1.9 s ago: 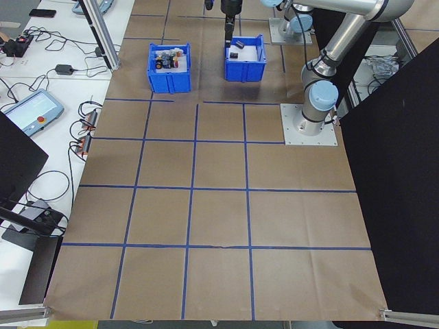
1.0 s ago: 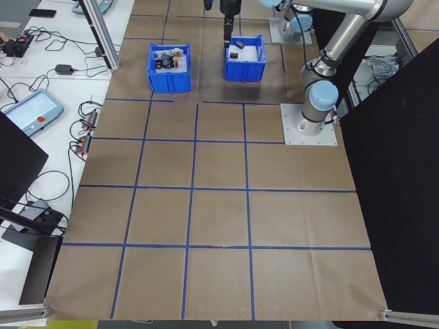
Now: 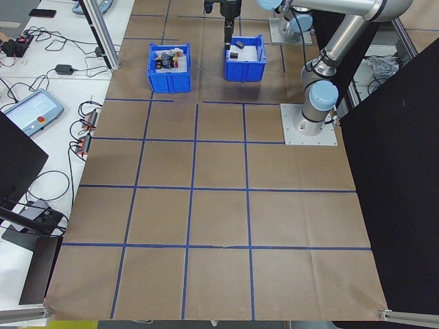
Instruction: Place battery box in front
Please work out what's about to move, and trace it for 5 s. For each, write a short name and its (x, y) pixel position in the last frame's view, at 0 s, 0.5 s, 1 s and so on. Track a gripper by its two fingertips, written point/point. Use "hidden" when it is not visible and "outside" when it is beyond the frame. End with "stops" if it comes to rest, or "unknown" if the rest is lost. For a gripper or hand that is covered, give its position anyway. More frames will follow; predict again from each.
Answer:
blue bin with push buttons: (169, 68) (169, 68) (169, 68) (169, 68) (169, 68) (169, 68) (169, 68) (169, 67) (167, 51) (166, 35) (176, 20)
blue bin with black batteries: (245, 59) (245, 59) (245, 59) (245, 59) (245, 59) (245, 59) (245, 59) (245, 59) (245, 59) (244, 59) (235, 62)
left gripper: outside outside outside outside (176, 29)/(194, 33) (178, 51)/(197, 52) (180, 60)/(195, 60) (183, 61)/(193, 61) (182, 42)/(189, 42) (181, 25)/(186, 25) outside
right gripper: (227, 39)/(228, 49) (228, 39)/(237, 51) (231, 41)/(246, 51) (237, 45)/(255, 49) (243, 48)/(263, 48) (249, 50)/(268, 49) (253, 51)/(269, 50) (256, 51)/(267, 51) (258, 53)/(266, 53) (259, 54)/(263, 54) (251, 56)/(255, 56)

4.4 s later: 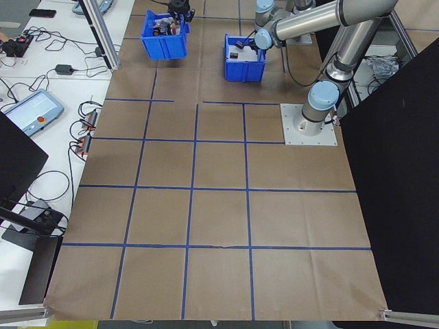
blue bin with push buttons: (165, 36) (175, 22) (185, 8) (195, 1) (204, 3) (213, 4) (215, 3) (218, 4) (223, 17) (227, 30) (231, 35)
blue bin with black batteries: (245, 59) (236, 62) (228, 64) (213, 67) (191, 68) (169, 70) (166, 61) (163, 54) (166, 58) (169, 62) (169, 62)
left gripper: (181, 25)/(186, 25) outside outside outside outside outside outside outside outside (241, 19)/(245, 19) (245, 24)/(249, 24)
right gripper: (260, 53)/(264, 53) (252, 56)/(256, 56) (244, 58)/(248, 58) (229, 60)/(233, 60) (209, 61)/(213, 61) (188, 62)/(192, 62) (183, 53)/(187, 54) (179, 45)/(183, 46) (176, 42)/(188, 47) (175, 40)/(192, 48) (187, 40)/(197, 52)

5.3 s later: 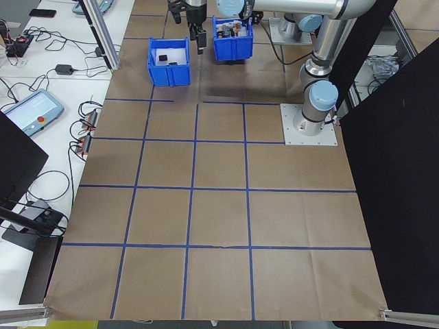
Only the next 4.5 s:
blue bin with push buttons: (233, 38) (233, 49) (234, 53) stops
left gripper: (248, 27)/(252, 27) (247, 39)/(254, 39) (244, 42)/(255, 43) (240, 39)/(254, 42) (237, 36)/(254, 40) outside outside outside outside outside

